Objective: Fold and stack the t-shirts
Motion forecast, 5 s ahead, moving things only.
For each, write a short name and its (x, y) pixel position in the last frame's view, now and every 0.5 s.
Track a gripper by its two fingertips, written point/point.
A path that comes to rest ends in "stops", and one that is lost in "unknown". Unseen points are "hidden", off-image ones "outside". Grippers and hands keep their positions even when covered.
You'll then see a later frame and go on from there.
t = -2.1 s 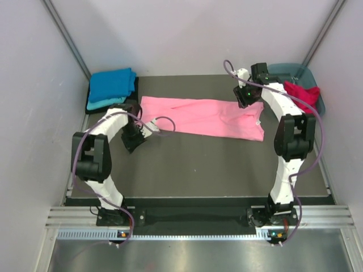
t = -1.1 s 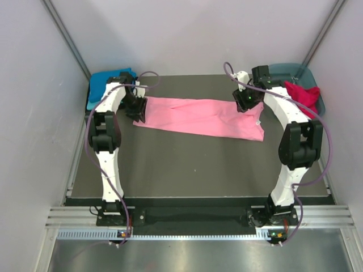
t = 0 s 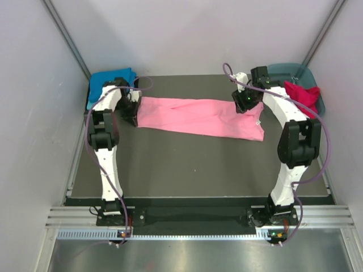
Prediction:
pink t-shirt: (203, 117) (200, 128) (199, 131) stops
robot's left gripper: (137, 126)/(137, 126) (135, 156)/(135, 156) (132, 158)/(132, 158) (133, 161)/(133, 161) (135, 162)/(135, 162) (135, 162)/(135, 162) (135, 162)/(135, 162) (135, 163)/(135, 163) (134, 164)/(134, 164) (134, 168)/(134, 168) (134, 169)/(134, 169)
robot's right gripper: (237, 112)/(243, 108) (245, 106)/(251, 102) (248, 111)/(255, 108) (239, 94)/(245, 90) (235, 105)/(239, 102) (235, 108)/(240, 105) (237, 105)/(237, 104) (231, 96)/(232, 96) (237, 93)/(243, 89) (218, 99)/(222, 96) (206, 112)/(209, 108)

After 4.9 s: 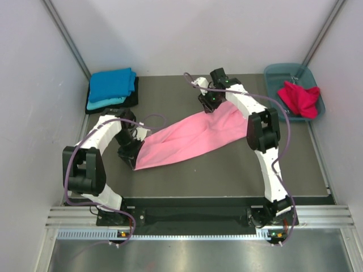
robot's left gripper: (134, 169)/(134, 169) (134, 169)/(134, 169) (134, 169)/(134, 169) (135, 169)/(135, 169) (140, 172)/(140, 172) (150, 175)/(150, 175) (149, 174)/(149, 174) (150, 173)/(150, 173) (165, 189)/(165, 189) (192, 195)/(192, 195) (199, 174)/(201, 179)
robot's right gripper: (206, 112)/(209, 108) (207, 114)/(210, 110) (207, 112)/(207, 112) (200, 104)/(203, 99) (232, 98)/(238, 95) (237, 110)/(242, 106) (240, 115)/(245, 112) (241, 116)/(241, 116) (230, 100)/(230, 99) (219, 88)/(219, 88) (215, 82)/(215, 82)

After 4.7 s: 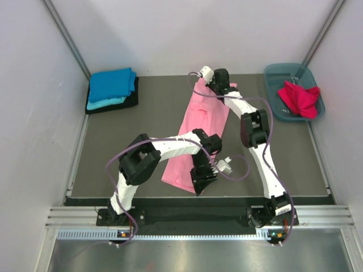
pink t-shirt: (200, 133) (200, 131) (200, 130) (200, 130) (200, 130) (200, 130) (200, 130) (200, 130) (200, 130) (201, 129) (202, 124)
robot's left gripper: (197, 192)/(198, 196) (178, 144)/(182, 147) (158, 145)/(168, 146) (154, 160)/(161, 157) (156, 165)/(163, 162) (161, 168)/(167, 165) (163, 170)/(168, 167) (164, 173)/(168, 171) (166, 174)/(171, 171) (170, 172)/(170, 172) (171, 155)/(171, 155)
robot's right gripper: (216, 85)/(217, 85) (213, 79)/(214, 78) (219, 75)/(229, 70) (212, 142)/(220, 143) (203, 178)/(211, 181) (199, 176)/(206, 180) (204, 179)/(212, 183) (203, 181)/(207, 184) (204, 183)/(205, 183) (206, 181)/(206, 182) (213, 172)/(213, 172)

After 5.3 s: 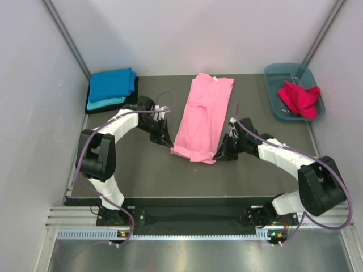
pink t-shirt: (203, 119) (204, 113) (205, 110) stops
robot's left gripper: (173, 147)/(173, 147) (179, 125)/(179, 125) (185, 111)/(185, 111) (186, 108)/(189, 108) (170, 119)/(178, 117) (174, 139)/(181, 134) (177, 136)/(181, 132) (180, 134)/(180, 134) stops
robot's right gripper: (214, 158)/(215, 158) (221, 134)/(221, 134) (224, 120)/(225, 120) (223, 115)/(230, 118) (222, 138)/(228, 143) (213, 139)/(218, 143) (212, 139)/(217, 144) (213, 143)/(218, 147) (211, 143)/(216, 147) (214, 141)/(219, 146) (216, 142)/(217, 144)

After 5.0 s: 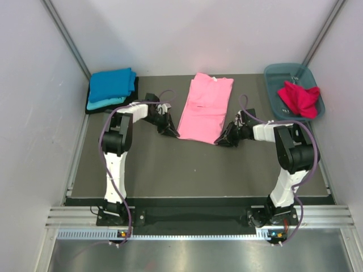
pink t-shirt: (205, 109) (203, 111) (203, 114) (203, 113) (204, 108) (204, 105) (205, 104) (205, 104) (205, 104) (206, 105) (184, 99)
robot's left gripper: (179, 136)/(179, 136) (178, 136)/(178, 136) (178, 134)/(178, 134) (180, 124)/(180, 124) (185, 96)/(185, 96) (184, 86)/(188, 86) (174, 87)/(183, 87) (178, 108)/(186, 106) (187, 104)/(192, 102) (196, 106)/(196, 106) (171, 92)/(172, 92)
robot's right gripper: (216, 142)/(217, 144) (219, 145)/(219, 146) (223, 143)/(224, 143) (227, 134)/(227, 134) (228, 97)/(228, 97) (224, 87)/(231, 91) (225, 88)/(232, 90) (226, 102)/(232, 104) (226, 104)/(232, 106) (230, 109)/(236, 111) (234, 106)/(240, 108)

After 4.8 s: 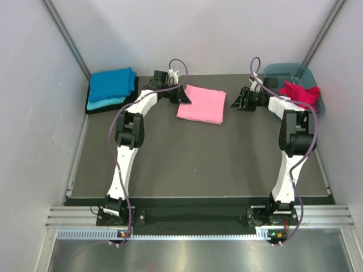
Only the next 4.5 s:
pink t-shirt: (201, 105) (156, 90) (138, 81) (132, 75) (126, 69) (121, 73) (114, 77) (108, 78) (105, 80) (105, 80)
robot's left gripper: (190, 103)/(190, 103) (141, 81)/(142, 82) (130, 72)/(131, 73) (117, 64)/(118, 65) (114, 59)/(115, 59) (109, 61)/(110, 62) (99, 73)/(100, 74) (94, 69)/(95, 70) (95, 58)/(108, 67) (155, 80)/(170, 86)
robot's right gripper: (231, 107)/(238, 109) (235, 106)/(241, 108) (234, 105)/(240, 108) (234, 109)/(240, 111) (233, 108)/(239, 111) (232, 108)/(238, 110) (232, 110)/(238, 113) (231, 111)/(237, 113) (231, 111)/(237, 113) (219, 95)/(235, 92)

